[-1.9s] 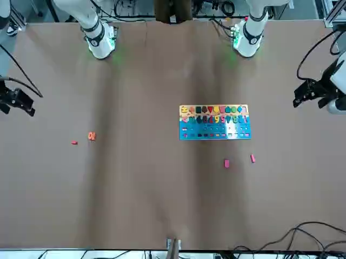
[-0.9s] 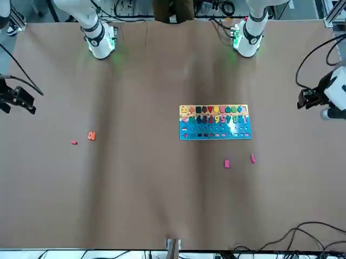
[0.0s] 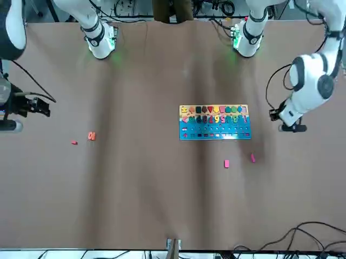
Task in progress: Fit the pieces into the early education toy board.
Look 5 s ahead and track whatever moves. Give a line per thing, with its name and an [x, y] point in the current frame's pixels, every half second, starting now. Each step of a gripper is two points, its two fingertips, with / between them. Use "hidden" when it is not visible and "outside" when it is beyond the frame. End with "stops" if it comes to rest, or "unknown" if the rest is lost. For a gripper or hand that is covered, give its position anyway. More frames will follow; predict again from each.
blue and wood puzzle board: [215, 122] [215, 122] [214, 122] [207, 122] [198, 122] [185, 124] [173, 125] [162, 125] [154, 125] stops
left gripper: [49, 117]/[50, 112] [56, 121]/[56, 116] [60, 122]/[60, 117] [67, 126]/[68, 122] [75, 130]/[76, 125] [80, 127]/[81, 122] [84, 127]/[85, 123] [88, 133]/[90, 128] [91, 137]/[92, 132] [90, 140]/[92, 135] [91, 142]/[93, 137]
right gripper: [272, 121]/[271, 115] [256, 126]/[255, 121] [249, 124]/[248, 120] [241, 124]/[240, 119] [231, 123]/[230, 119] [219, 125]/[218, 121] [207, 126]/[206, 122] [196, 127]/[195, 123] [194, 131]/[192, 127] [207, 139]/[204, 135] [220, 148]/[217, 145]

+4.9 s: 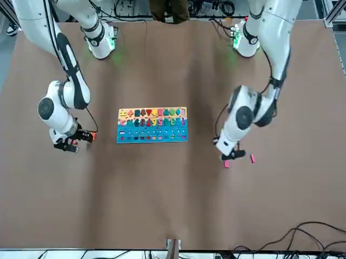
orange number 10 piece: [92, 136] [92, 136] [92, 136] [92, 136] [92, 136] [92, 136] [92, 136] [92, 136] [92, 136] [98, 133] [113, 125]
left gripper: [90, 142]/[92, 137] [94, 140]/[96, 135] [95, 140]/[97, 134] [94, 140]/[96, 134] [94, 140]/[96, 134] [94, 139]/[95, 134] [93, 139]/[95, 134] [93, 139]/[95, 134] [93, 138]/[95, 133] [99, 135]/[101, 130] [114, 128]/[116, 123]
right gripper: [217, 146]/[214, 142] [231, 156]/[227, 154] [230, 161]/[224, 160] [230, 163]/[223, 162] [229, 163]/[223, 163] [229, 163]/[224, 163] [229, 163]/[224, 163] [225, 158]/[220, 158] [211, 138]/[205, 138] [195, 119]/[190, 119] [188, 113]/[183, 113]

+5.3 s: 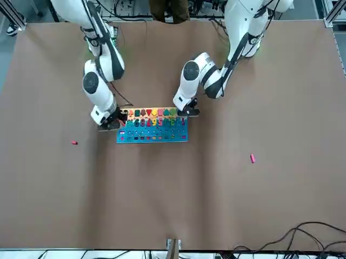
orange number 10 piece: [122, 121] [125, 121] [127, 122] [129, 122] stops
left gripper: [123, 124]/[125, 118] [126, 124]/[128, 119] [128, 124]/[130, 119] [130, 125]/[132, 119] [130, 125]/[132, 119] [130, 125]/[132, 119] [130, 125]/[132, 119] [130, 126]/[132, 120] [130, 126]/[132, 120] [121, 128]/[123, 122] [100, 135]/[102, 130]

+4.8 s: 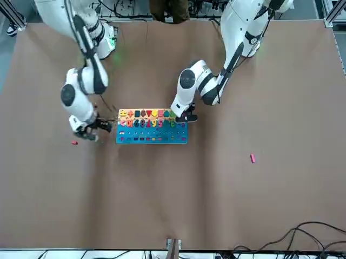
left gripper: [109, 132]/[111, 126] [86, 140]/[89, 134] [78, 142]/[81, 137] [72, 145]/[74, 140] [74, 145]/[75, 140] [75, 145]/[77, 139] [76, 145]/[77, 139] [76, 145]/[77, 139] [76, 144]/[77, 140] [77, 144]/[78, 141] [81, 145]/[82, 141]
right gripper: [185, 114]/[181, 114] [186, 114]/[180, 114] [188, 116]/[182, 116] [194, 120]/[187, 120] [217, 135]/[211, 135] [240, 150]/[234, 149] [255, 159]/[248, 159] stops

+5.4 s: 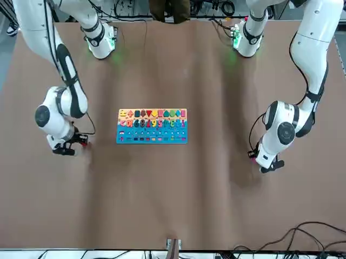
small red bar piece: [84, 144] [101, 139] [116, 134] [120, 133] [120, 132] stops
left gripper: [85, 146]/[86, 142] [102, 141]/[103, 137] [116, 136]/[117, 132] [120, 134]/[121, 130] [121, 133]/[122, 129] stops
right gripper: [256, 157]/[250, 158] [255, 157]/[251, 158] [255, 158]/[251, 158] [254, 158]/[250, 159] [246, 154]/[242, 154] [213, 132]/[209, 132] [193, 121]/[189, 121] [185, 122]/[181, 122] stops

